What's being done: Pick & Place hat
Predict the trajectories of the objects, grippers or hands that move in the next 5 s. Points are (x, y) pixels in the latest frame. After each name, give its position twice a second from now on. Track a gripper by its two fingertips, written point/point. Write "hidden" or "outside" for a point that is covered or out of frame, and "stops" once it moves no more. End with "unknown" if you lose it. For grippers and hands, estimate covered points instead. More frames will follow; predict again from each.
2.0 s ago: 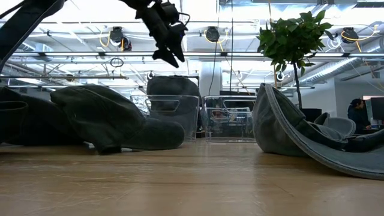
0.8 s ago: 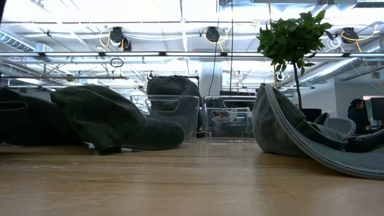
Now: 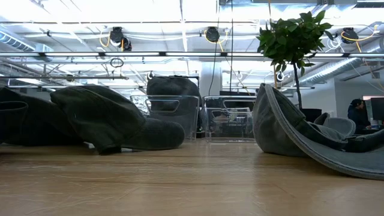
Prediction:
right gripper: outside outside outside outside outside outside outside outside (248, 62)/(290, 54) (251, 101)/(293, 93) (259, 108)/(285, 102)

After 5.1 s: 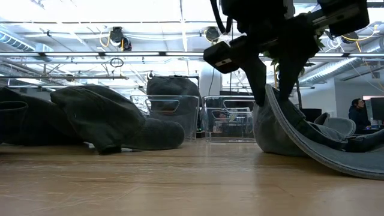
gray baseball cap: (318, 137) (311, 127) (283, 85) (245, 44) (214, 25) (205, 8) hidden hidden hidden hidden hidden
right gripper: (261, 107)/(283, 102) (268, 88)/(273, 88) (254, 46)/(258, 47) (242, 13)/(245, 14) outside outside outside outside outside outside outside

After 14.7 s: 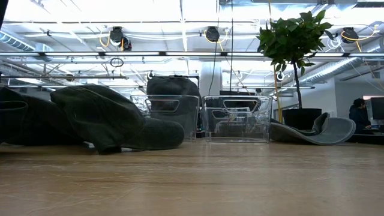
gray baseball cap: hidden hidden hidden hidden (163, 12) (159, 28) (159, 51) (165, 72) (168, 87) (171, 98) (173, 103)
left gripper: outside outside outside outside outside (169, 8)/(170, 7) (169, 20)/(171, 19) (171, 41)/(172, 39) (173, 57)/(174, 55) (175, 69)/(177, 67) outside

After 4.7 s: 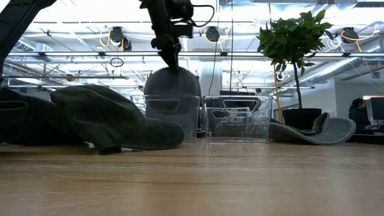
right gripper: outside outside outside outside outside outside (322, 11)/(355, 0) (336, 73)/(370, 69) (343, 110)/(377, 111) (338, 117)/(366, 123) (336, 126)/(352, 129)

